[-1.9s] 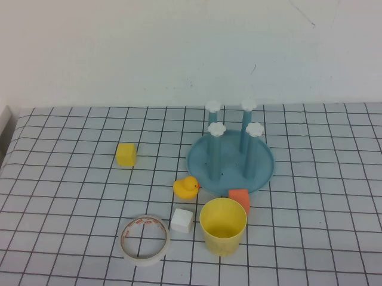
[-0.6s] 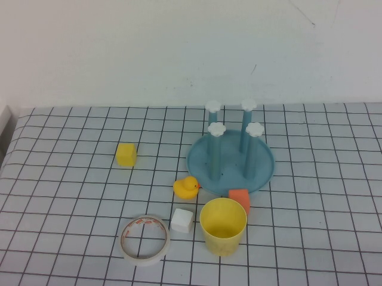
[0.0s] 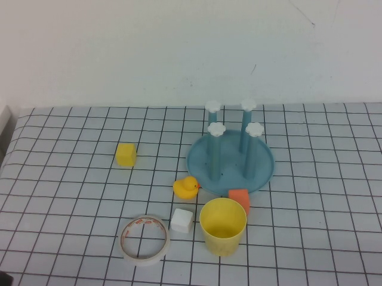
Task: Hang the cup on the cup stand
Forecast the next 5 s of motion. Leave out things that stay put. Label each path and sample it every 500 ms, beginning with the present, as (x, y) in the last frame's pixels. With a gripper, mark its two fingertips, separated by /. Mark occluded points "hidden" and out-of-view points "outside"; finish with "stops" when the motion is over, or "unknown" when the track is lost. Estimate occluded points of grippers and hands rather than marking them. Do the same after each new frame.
yellow cup: (223, 226) (223, 226) (223, 226) (223, 226) (223, 226) (223, 226) (223, 210) (190, 179) (144, 133) (162, 120) (182, 133)
robot's left gripper: (1, 281)/(2, 281) outside (47, 202)/(47, 202) (147, 198)/(147, 198) (199, 185)/(222, 202) (201, 211)/(220, 225) (213, 204)/(214, 204) (178, 153)/(179, 154) (115, 104)/(117, 105) (133, 84)/(135, 85) (170, 112)/(171, 113)
robot's right gripper: outside outside outside outside outside outside outside outside outside outside (267, 122)/(270, 156)

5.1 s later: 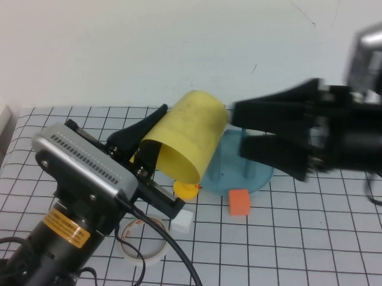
yellow cup: (185, 136) (170, 127) (165, 125) (168, 118) (191, 83) (218, 46) (215, 63) (212, 80) (213, 88) (216, 123) (215, 125)
robot's left gripper: (165, 110)/(167, 111) (151, 105)/(152, 105) (143, 102)/(144, 102) (140, 100)/(150, 104) (116, 93)/(152, 110) (78, 187)/(79, 188) (86, 214)/(86, 214) (88, 217)/(89, 217) (92, 223)/(93, 224) (92, 223)/(92, 223) (77, 228)/(77, 228)
robot's right gripper: (233, 115)/(242, 147) (171, 92)/(191, 120) (150, 88)/(172, 114) (151, 87)/(172, 112) (179, 42)/(200, 60) (200, 35)/(229, 11) (190, 52)/(215, 30) (191, 73)/(215, 57) (196, 80)/(222, 70) (198, 68)/(224, 60) outside

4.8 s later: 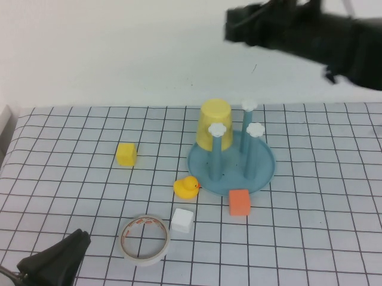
robot's left gripper: (86, 234)/(86, 234) (71, 221)/(71, 221) (71, 221)/(71, 221) (73, 224)/(73, 224) (74, 224)/(74, 224) (75, 226)/(75, 226) (75, 226)/(75, 226) (75, 226)/(75, 226) (75, 226)/(75, 226) (75, 226)/(75, 226) (73, 233)/(73, 233)
robot's right gripper: (229, 16)/(235, 15) outside outside outside outside outside outside outside outside stops

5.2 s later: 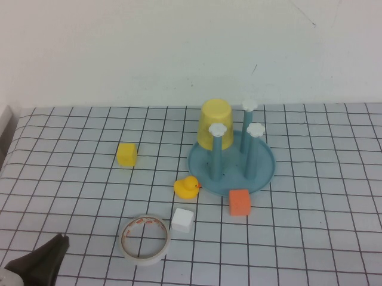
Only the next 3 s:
robot's left gripper: (66, 240)/(66, 240) (9, 254)/(9, 254) outside outside stops

